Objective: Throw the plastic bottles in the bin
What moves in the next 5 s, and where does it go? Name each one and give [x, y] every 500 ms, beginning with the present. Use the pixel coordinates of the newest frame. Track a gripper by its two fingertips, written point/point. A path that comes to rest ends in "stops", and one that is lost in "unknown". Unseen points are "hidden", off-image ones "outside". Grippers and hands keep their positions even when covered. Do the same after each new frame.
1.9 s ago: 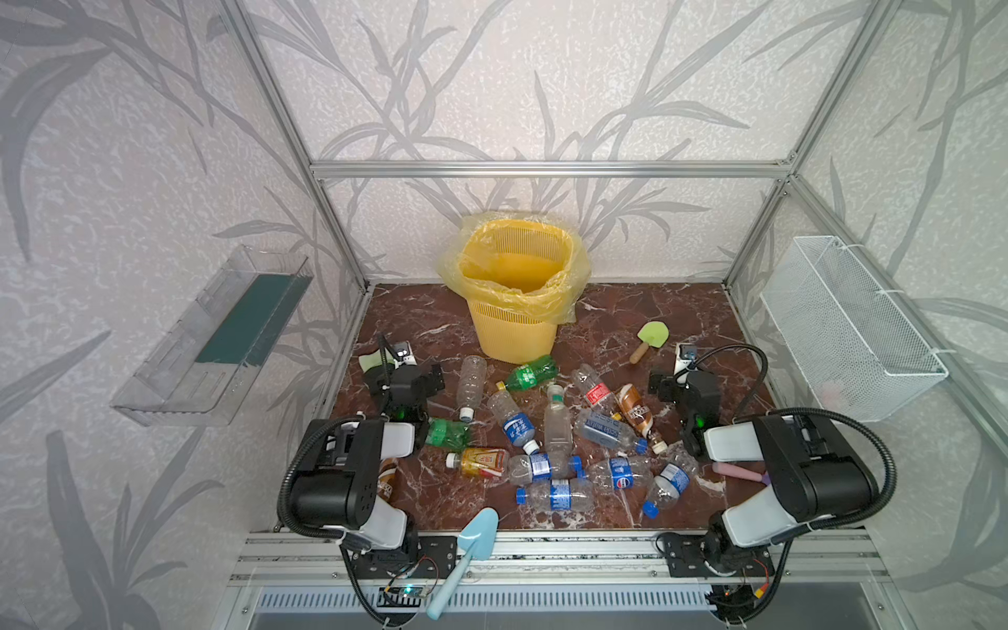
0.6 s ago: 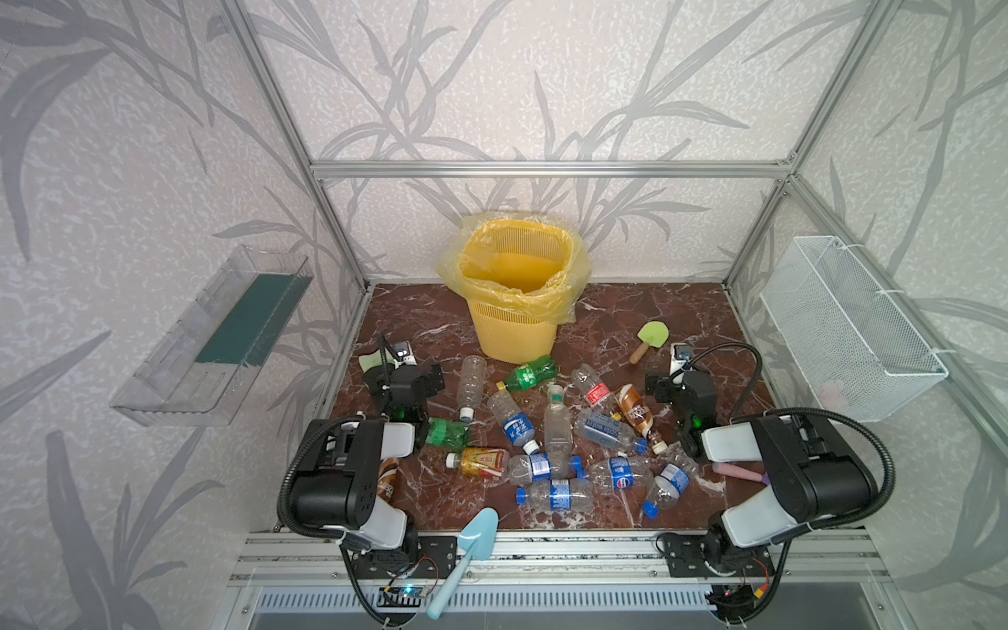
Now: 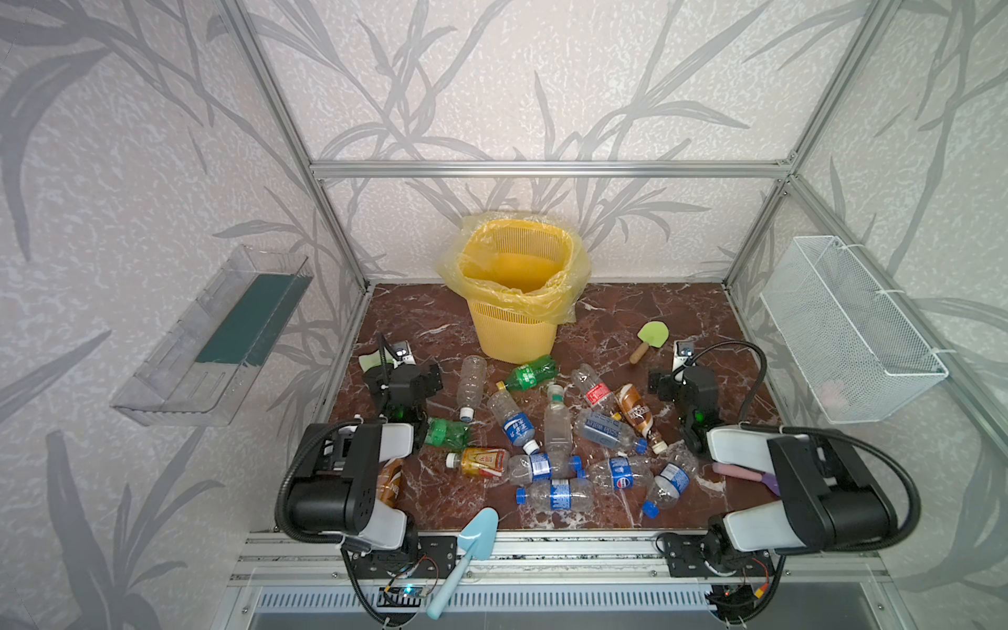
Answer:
clear bottle with blue label and cap: [671, 480] [671, 480] [671, 480] [671, 480] [670, 480] [669, 476] [630, 334] [530, 290] hidden hidden hidden
left gripper: [386, 365]/[436, 365] [406, 340]/[426, 363] [422, 364]/[438, 391] [429, 373]/[443, 400] [432, 374]/[446, 401] [434, 375]/[449, 401] [432, 370]/[449, 396] [428, 364]/[441, 393] [427, 379]/[439, 408] [425, 398]/[434, 429] [433, 409]/[429, 441]
right gripper: [652, 372]/[702, 372] [676, 385]/[701, 366] [675, 438]/[697, 413] [669, 458]/[696, 473] [666, 460]/[693, 486] [665, 459]/[689, 484] [633, 316]/[652, 346] [630, 307]/[646, 338] [632, 353]/[652, 384] [632, 385]/[655, 414] [629, 391]/[654, 419]

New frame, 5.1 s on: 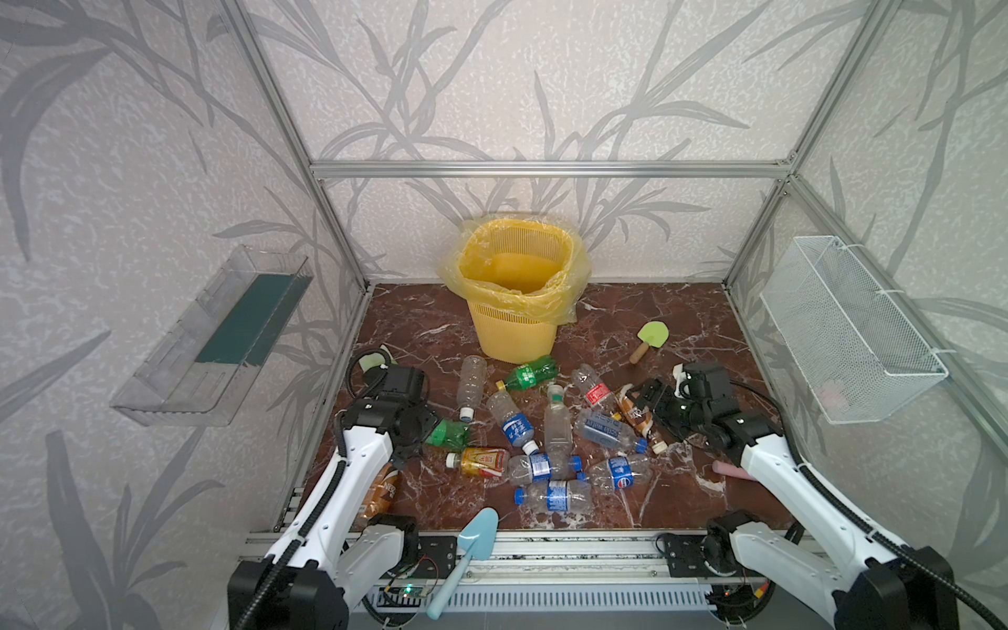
green bottle with yellow cap: [439, 432] [439, 432] [439, 432] [435, 429] [444, 339] [466, 209] hidden hidden hidden hidden hidden
left gripper: [435, 411]/[428, 443] [444, 413]/[432, 449] [452, 413]/[436, 450] [446, 414]/[429, 449] [455, 329]/[439, 361] [456, 250]/[454, 276] [429, 332]/[446, 354] [437, 362]/[453, 384] [442, 366]/[456, 389] stops

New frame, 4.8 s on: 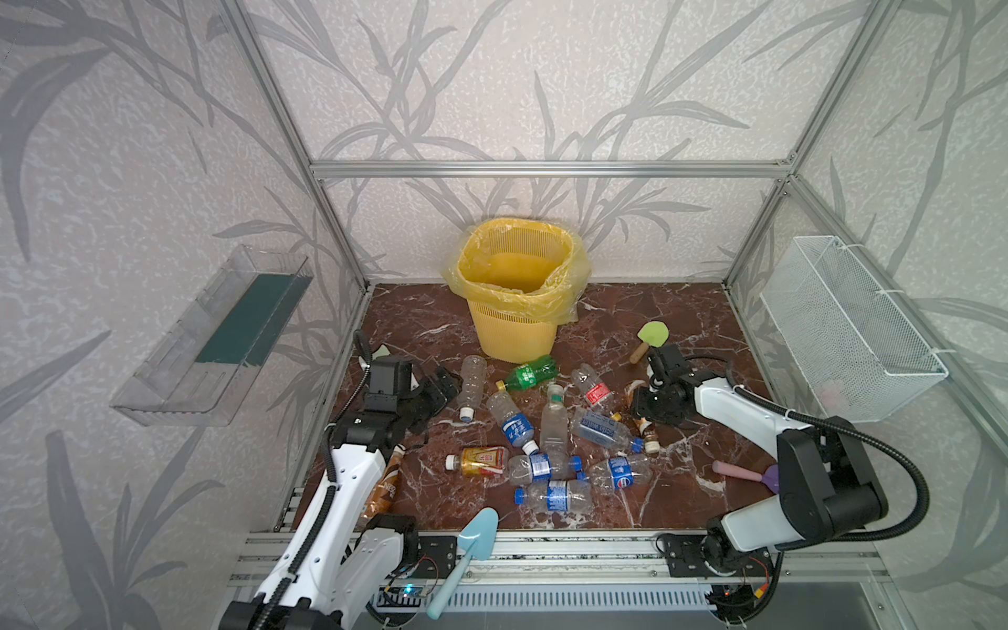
brown coffee bottle: [643, 414] [646, 406] [636, 360] hidden hidden hidden hidden hidden hidden hidden hidden
clear bottle with white cap: [471, 386] [471, 386] [471, 386] [471, 386] [471, 386] [471, 386] [471, 386] [471, 386] [466, 390] [456, 406] [445, 423]
left gripper: [446, 369]/[460, 391] [447, 369]/[462, 390] [449, 368]/[462, 387] [441, 358]/[455, 380] [443, 369]/[456, 391] [449, 377]/[462, 398] [463, 370]/[474, 393] [464, 371]/[485, 373] [455, 383]/[480, 378] [441, 405]/[469, 396] [429, 425]/[459, 412]
right gripper: [632, 408]/[654, 414] [636, 399]/[657, 412] [628, 352]/[648, 372] [611, 313]/[633, 341] [627, 355]/[648, 384] [628, 378]/[651, 406] [628, 382]/[650, 411] stops

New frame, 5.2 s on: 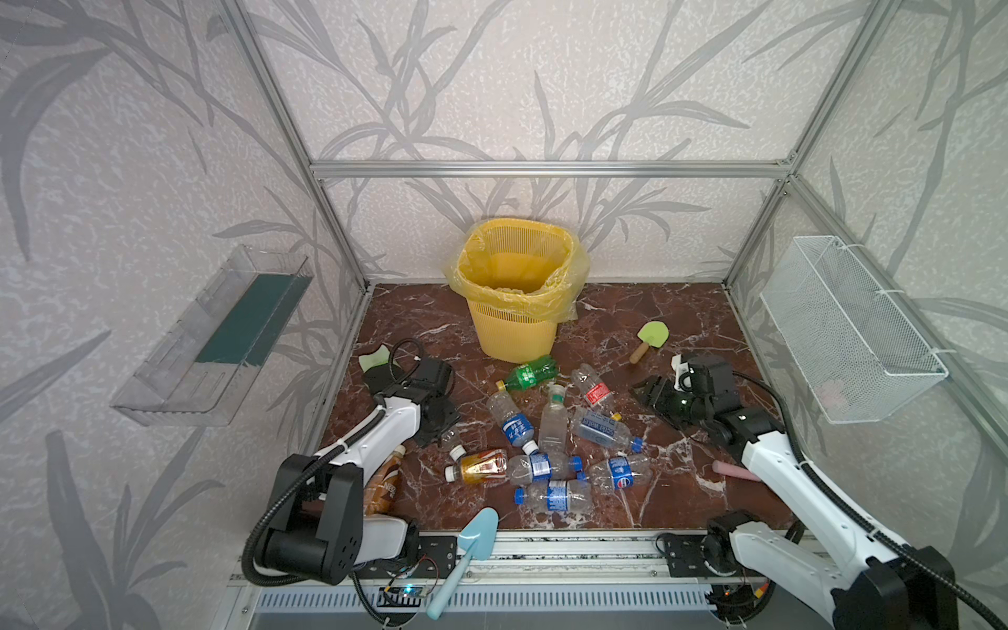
clear bottle with white cap: [443, 425] [441, 422] [458, 310] hidden hidden [521, 287] stops
clear bottle with red label: [595, 391] [595, 391] [595, 391] [595, 391] [595, 391] [595, 391] [595, 391] [595, 392] [600, 392] [625, 398] [652, 408]
left gripper: [427, 430]/[457, 414] [427, 432]/[454, 408] [442, 306]/[461, 298] [439, 304]/[452, 324] [437, 338]/[452, 359] [436, 367]/[452, 389] [436, 372]/[452, 394] stops
right gripper: [632, 389]/[654, 416] [630, 389]/[654, 416] [633, 384]/[656, 413] [634, 385]/[656, 412] [624, 398]/[646, 421] [610, 401]/[631, 421] [588, 374]/[605, 390] [582, 383]/[608, 387] [588, 387]/[614, 386] [612, 391]/[639, 393] [642, 396]/[666, 408]

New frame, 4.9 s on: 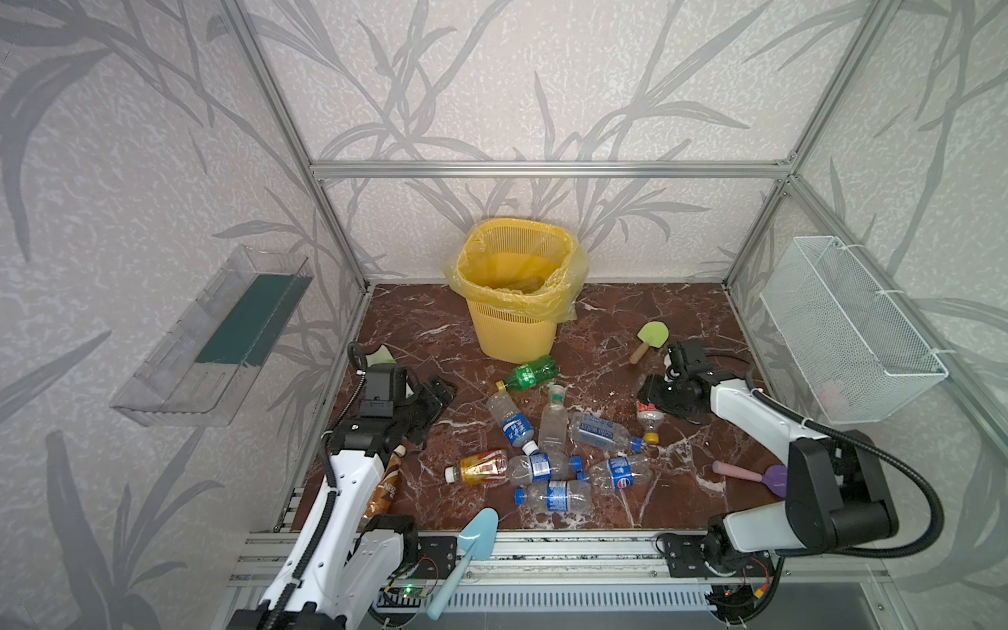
clear bottle with red label: [650, 408] [657, 408] [561, 320] hidden hidden hidden hidden hidden hidden hidden hidden
brown coffee bottle: [380, 487] [380, 487] [380, 487] [380, 487] [380, 487] [380, 487] [380, 487] [382, 488] [389, 491] [400, 494] [410, 495]
left gripper: [438, 376]/[454, 398] [440, 374]/[456, 395] [438, 361]/[455, 379] [436, 363]/[452, 383] [436, 372]/[452, 392] [431, 382]/[443, 404] [417, 397]/[421, 425] [407, 414]/[404, 447] [405, 438]/[388, 474] [406, 458]/[376, 498] [420, 444]/[391, 498]
right gripper: [639, 397]/[665, 406] [650, 393]/[672, 414] [623, 319]/[646, 350] [626, 318]/[646, 352] [633, 364]/[655, 394] [629, 387]/[653, 414] [624, 391]/[648, 418] [622, 393]/[645, 420] stops

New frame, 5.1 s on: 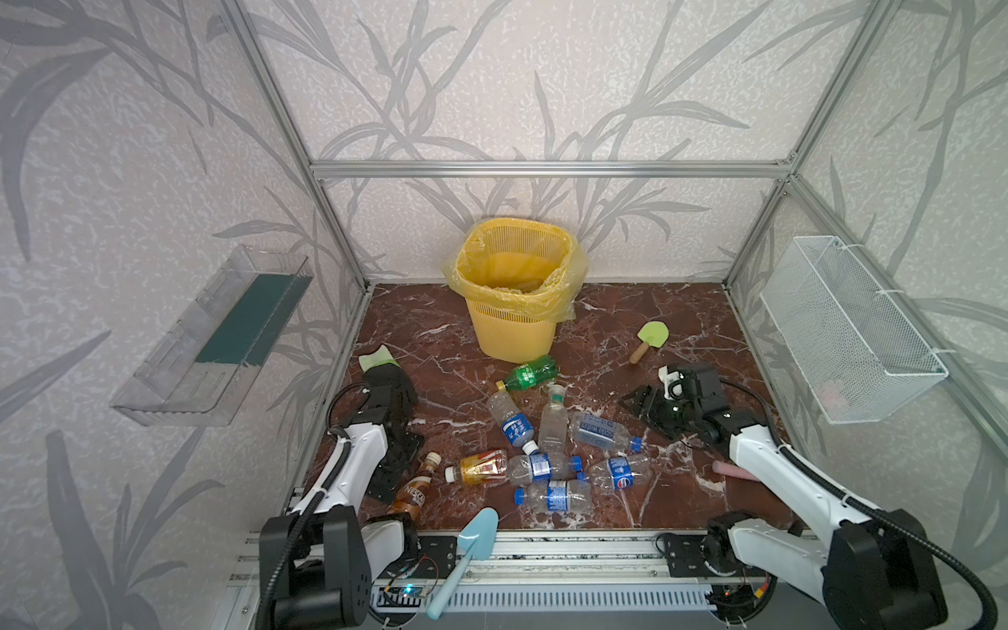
brown coffee bottle: [411, 495] [425, 495] [432, 495] [438, 495] [440, 495] [443, 482] [451, 434] [486, 259] [514, 286] stops
left gripper: [422, 441]/[394, 498] [438, 436]/[408, 493] [448, 444]/[416, 499] [454, 465]/[424, 510] [458, 475]/[429, 511] [458, 465]/[431, 501] [467, 423]/[440, 459] [479, 251]/[463, 283] [431, 303]/[446, 324] [430, 355]/[447, 377] [433, 372]/[449, 394]
right gripper: [619, 400]/[644, 424] [621, 402]/[646, 425] [619, 403]/[644, 427] [617, 406]/[643, 429] [617, 408]/[643, 432] [619, 409]/[644, 433] [621, 409]/[646, 432] [624, 398]/[647, 422] [631, 401]/[653, 426] [634, 413]/[656, 439] [635, 432]/[660, 457]

